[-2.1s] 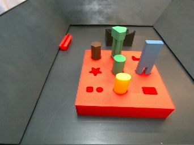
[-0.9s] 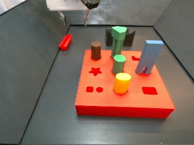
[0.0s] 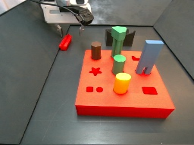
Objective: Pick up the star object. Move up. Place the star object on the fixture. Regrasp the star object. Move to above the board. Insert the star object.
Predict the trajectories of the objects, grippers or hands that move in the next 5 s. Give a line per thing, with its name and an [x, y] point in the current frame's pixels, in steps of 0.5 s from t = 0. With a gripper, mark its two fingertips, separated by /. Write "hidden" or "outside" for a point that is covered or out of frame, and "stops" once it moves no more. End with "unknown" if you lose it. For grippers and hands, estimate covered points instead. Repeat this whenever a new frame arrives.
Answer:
red star peg: [65, 42] [66, 42] [67, 42] [68, 42] [68, 43] [69, 44] [69, 44] [68, 38] [67, 30] [65, 19] [64, 6]
gripper: [81, 36]/[64, 37] [85, 39]/[69, 39] [86, 40]/[70, 40] [83, 43]/[67, 41] [78, 44]/[69, 43] [77, 45]/[70, 44] [76, 45]/[69, 44] [76, 39]/[68, 38] [75, 32]/[68, 31] [74, 21]/[66, 20] [73, 7]/[64, 7]

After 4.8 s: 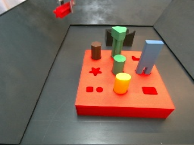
red star peg: [64, 9] [64, 2] [78, 4] [88, 5] [98, 2] [104, 1] [111, 0] [117, 0] [120, 4] [120, 15] [119, 26]
gripper: [73, 13]/[65, 12] [74, 5]/[65, 5] [84, 7]/[75, 7] [94, 9]/[85, 9] [103, 7]/[94, 7] [110, 3]/[101, 3] [116, 2]/[107, 2] [123, 2]/[114, 2] [125, 7]/[116, 7] [123, 23]/[115, 23] [123, 35]/[115, 35]

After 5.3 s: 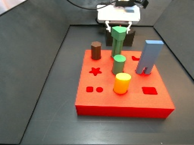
gripper: [126, 36]/[112, 36] [130, 27]/[113, 27] [132, 15]/[114, 15] [138, 2]/[116, 1] [139, 1]/outside [138, 1]/outside outside outside outside [132, 5]/[112, 4] [129, 21]/[110, 20]

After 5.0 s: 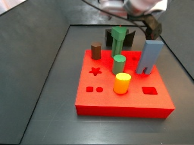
red star peg: [119, 32] [119, 32] [119, 32] [119, 23] [119, 12] hidden hidden hidden hidden hidden [93, 3]
gripper: [129, 21]/[110, 20] [128, 30]/[110, 30] [128, 30]/[111, 30] [123, 24]/[115, 25] [123, 8]/[115, 8] outside outside outside outside outside outside

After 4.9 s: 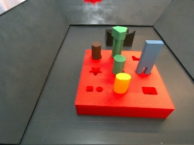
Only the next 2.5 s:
red star peg: [93, 0] [95, 15] [97, 35] [97, 51] [96, 58] [97, 66]
gripper: outside outside [107, 29]/[92, 26] [106, 44]/[92, 41] [104, 50]/[91, 48] [105, 61]/[93, 58]

